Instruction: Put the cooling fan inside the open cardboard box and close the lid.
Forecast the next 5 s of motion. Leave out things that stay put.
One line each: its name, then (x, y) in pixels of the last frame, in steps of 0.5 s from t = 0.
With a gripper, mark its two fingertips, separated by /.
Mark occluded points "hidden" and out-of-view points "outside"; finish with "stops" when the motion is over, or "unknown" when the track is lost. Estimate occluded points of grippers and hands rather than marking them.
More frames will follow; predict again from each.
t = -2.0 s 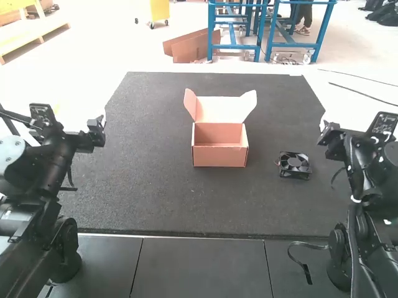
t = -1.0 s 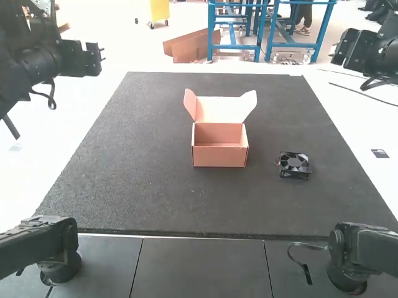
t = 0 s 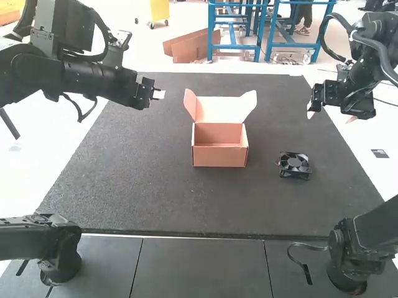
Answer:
black cooling fan: (295, 165) (295, 165) (295, 165) (295, 165) (295, 165) (295, 165) (296, 166) (303, 168) (302, 129) (275, 119) (243, 117)
robot's left gripper: (132, 86)/(162, 94) (135, 91)/(164, 99) (134, 88)/(164, 97) (134, 87)/(164, 95) (135, 88)/(165, 96) (137, 88)/(166, 96) (136, 89)/(165, 98) (136, 91)/(165, 100) (134, 99)/(163, 108) (134, 102)/(163, 111) (132, 102)/(161, 111)
robot's right gripper: (312, 115)/(344, 119) (321, 134)/(352, 138) (315, 147)/(345, 151) (311, 155)/(340, 159) (309, 157)/(336, 162) (307, 160)/(334, 165) (307, 167)/(331, 171) (316, 169)/(316, 169) (321, 130)/(321, 130) (286, 115)/(286, 115) (261, 120)/(261, 120)

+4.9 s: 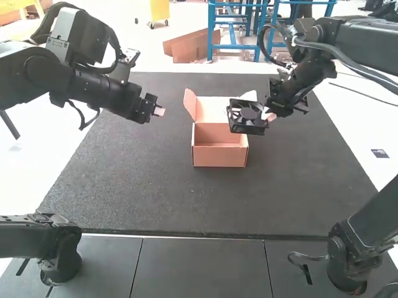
black cooling fan: (247, 117) (229, 120) (221, 126) (221, 134) (221, 145) stops
robot's left gripper: (133, 103)/(162, 112) (130, 106)/(159, 115) (128, 107)/(157, 117) (127, 107)/(157, 117) (129, 91)/(159, 99) (141, 75)/(171, 79) (147, 85)/(175, 86) (145, 94)/(173, 95) (143, 94)/(169, 94) (148, 96)/(174, 96) (156, 95)/(180, 96)
robot's right gripper: (264, 119)/(264, 119) (245, 121)/(245, 121) (236, 125)/(236, 125) (234, 132)/(234, 132) (224, 132)/(237, 133) (234, 79)/(257, 85) (265, 76)/(290, 78) (264, 84)/(289, 86) (256, 86)/(279, 89) (252, 86)/(274, 90) (250, 91)/(271, 95)

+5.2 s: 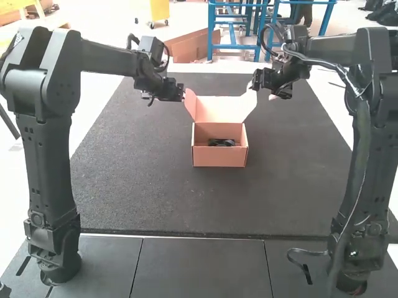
robot's left gripper: (159, 99)/(183, 98) (165, 97)/(189, 97) (165, 98)/(188, 98) (165, 98)/(188, 98) (165, 99)/(188, 99) (165, 98)/(188, 98) (168, 96)/(191, 95) (168, 100)/(192, 99) (174, 102)/(198, 102) (173, 100)/(198, 100) (173, 109)/(198, 109)
robot's right gripper: (248, 91)/(269, 96) (248, 93)/(265, 97) (251, 94)/(262, 96) (248, 98)/(256, 100) (250, 91)/(253, 91) (252, 93)/(252, 93) (251, 94)/(251, 94) (245, 98)/(245, 98) (249, 105)/(249, 105) (248, 112)/(248, 112) (244, 116)/(244, 116)

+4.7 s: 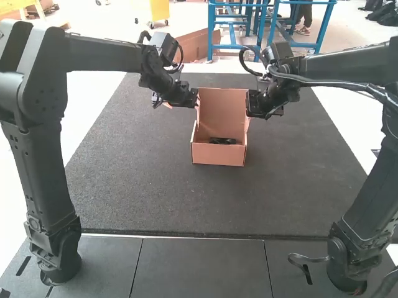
cardboard box with hinged lid: (220, 127) (220, 129) (220, 130) (220, 133) (221, 136) (221, 136) (220, 143) stops
robot's left gripper: (173, 107)/(197, 107) (173, 110)/(198, 110) (174, 119)/(198, 119) (170, 125)/(195, 125) (147, 106)/(174, 105) (176, 87)/(202, 88) (191, 115)/(215, 121) (201, 132)/(224, 140) (200, 123)/(224, 131) (176, 62)/(203, 64) (155, 69)/(183, 69)
robot's right gripper: (249, 115)/(249, 115) (245, 119)/(245, 119) (246, 124)/(246, 124) (247, 137)/(248, 137) (231, 100)/(258, 101) (248, 99)/(276, 97) (258, 98)/(285, 99) (262, 103)/(289, 107) (262, 105)/(288, 108) (264, 81)/(291, 82) (277, 67)/(307, 66)

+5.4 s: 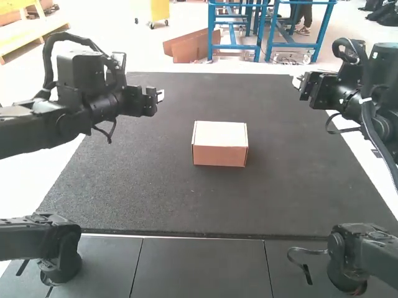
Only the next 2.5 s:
robot's left gripper: (131, 91)/(161, 93) (99, 94)/(132, 97) (82, 111)/(117, 113) (82, 124)/(117, 126) (85, 133)/(119, 137) (85, 134)/(119, 139)
robot's right gripper: (297, 80)/(328, 81) (296, 97)/(328, 98) (303, 107)/(335, 107) (308, 126)/(341, 126) (316, 136)/(349, 139) (315, 141)/(349, 146)

